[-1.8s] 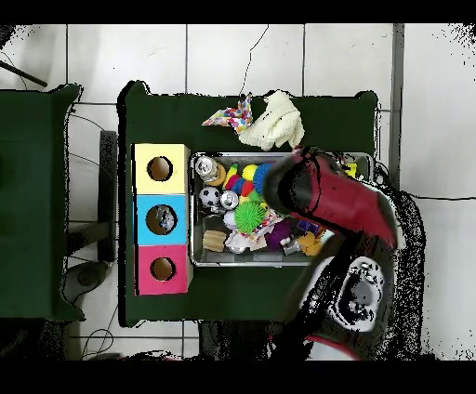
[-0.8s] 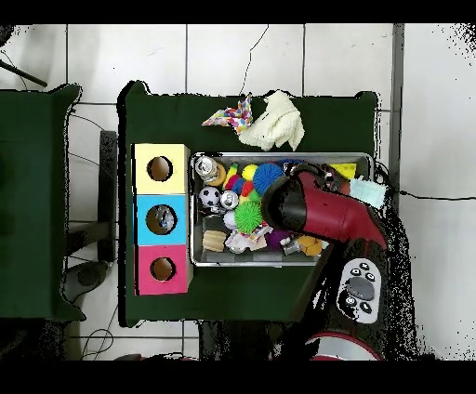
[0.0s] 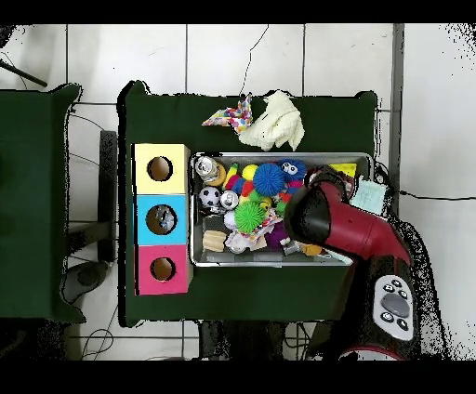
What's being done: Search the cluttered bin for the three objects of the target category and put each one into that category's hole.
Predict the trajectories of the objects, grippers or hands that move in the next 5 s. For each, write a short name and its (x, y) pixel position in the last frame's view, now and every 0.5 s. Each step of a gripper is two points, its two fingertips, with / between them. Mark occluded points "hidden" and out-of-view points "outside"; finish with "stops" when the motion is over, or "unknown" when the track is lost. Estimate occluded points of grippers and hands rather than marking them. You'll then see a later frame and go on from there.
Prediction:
gripper: (331, 166)/(347, 170) (333, 169)/(349, 173) (336, 170)/(351, 174) (335, 179)/(349, 184) (323, 165)/(336, 168) (317, 169)/(331, 171) (305, 181)/(319, 183) (323, 194)/(338, 198) (332, 209)/(348, 213) (336, 213)/(351, 217) (345, 230)/(360, 236)

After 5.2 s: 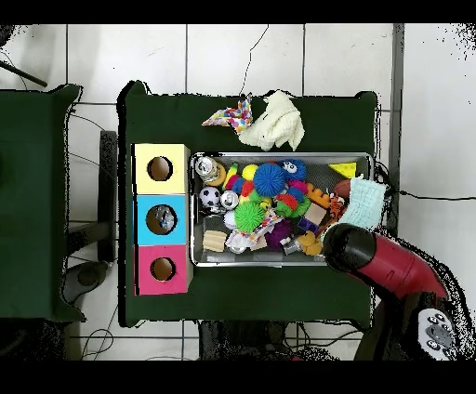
light blue cloth: (357, 219) (357, 219) (359, 217) (359, 216) (359, 208) (357, 204) (350, 203) (329, 202) (313, 200) (309, 199) (303, 199)
striped tiger toy: (335, 207) (335, 207) (335, 207) (335, 205) (334, 202) (332, 198) (327, 197) (314, 193) hidden hidden hidden
small tan plush animal: (310, 244) (310, 244) (310, 244) (310, 244) (312, 242) (308, 244) (295, 251) hidden hidden hidden hidden
gripper: (347, 235)/(362, 241) (343, 241)/(358, 247) (337, 232)/(351, 237) (335, 227)/(348, 231) (335, 215)/(348, 220) (340, 213)/(342, 214) (339, 212)/(339, 212) (313, 212)/(313, 212) (299, 211)/(299, 211) stops

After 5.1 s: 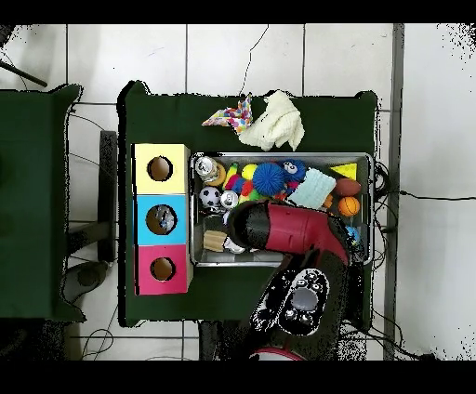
light blue cloth: (301, 198) (294, 194) (286, 187) (270, 175) (251, 166) (245, 164) stops
gripper: (295, 208)/(295, 208) (290, 200)/(290, 200) (272, 191)/(272, 191) (250, 177)/(250, 177) (232, 165)/(232, 165) (225, 162)/(225, 162) (228, 160)/(243, 160) (257, 153)/(272, 155) (263, 156)/(278, 159) (254, 163)/(269, 165) (262, 180)/(277, 182)

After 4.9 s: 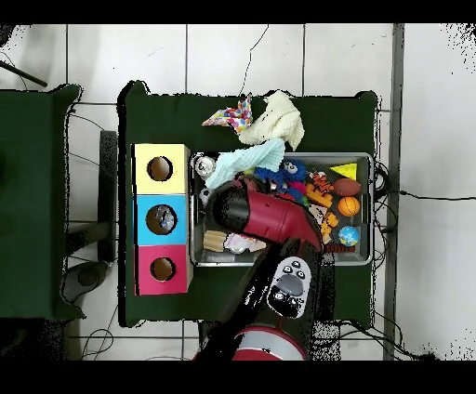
gripper: (258, 174)/(273, 176) (269, 186)/(284, 189) (275, 191)/(285, 193) (288, 192)/(288, 192) (286, 192)/(291, 193) (282, 189)/(297, 193) (285, 186)/(300, 190) (279, 184)/(293, 189) (263, 185)/(276, 188) (267, 185)/(280, 188) (272, 184)/(286, 188)

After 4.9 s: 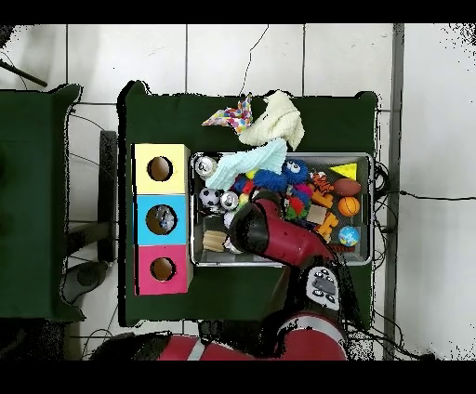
multicoloured spiky toy: (296, 202) (298, 203) (300, 204) (300, 204) (296, 203) (290, 201) (292, 201) (292, 201) (293, 204) (307, 199) (323, 191)
gripper: (273, 184)/(287, 188) (293, 189)/(307, 194) (303, 204)/(316, 209) (303, 200)/(317, 204) (294, 200)/(307, 203) (283, 199)/(296, 203) (294, 201)/(294, 201) (294, 200)/(294, 200) (295, 210)/(295, 210) (315, 202)/(315, 203) (331, 193)/(331, 193)

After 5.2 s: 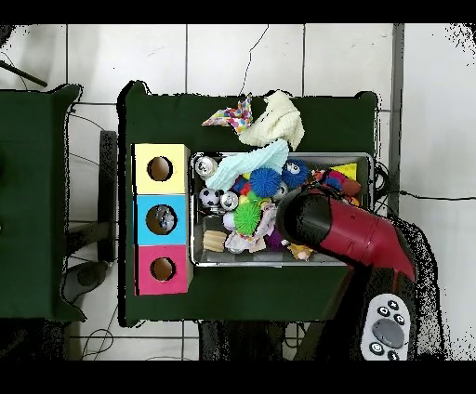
multicoloured spiky toy: (327, 187) (330, 176) (328, 161) (324, 154) (316, 148) (310, 141) (309, 134) (310, 129) (312, 127) (309, 129) (306, 134)
gripper: (332, 192)/(332, 192) (333, 179)/(333, 179) (330, 162)/(330, 162) (326, 159)/(326, 159) (315, 151)/(315, 151) (311, 144)/(311, 144) (309, 134)/(309, 134) (313, 131)/(313, 131) (316, 128)/(316, 128) (314, 131)/(314, 131) (309, 128)/(324, 129)

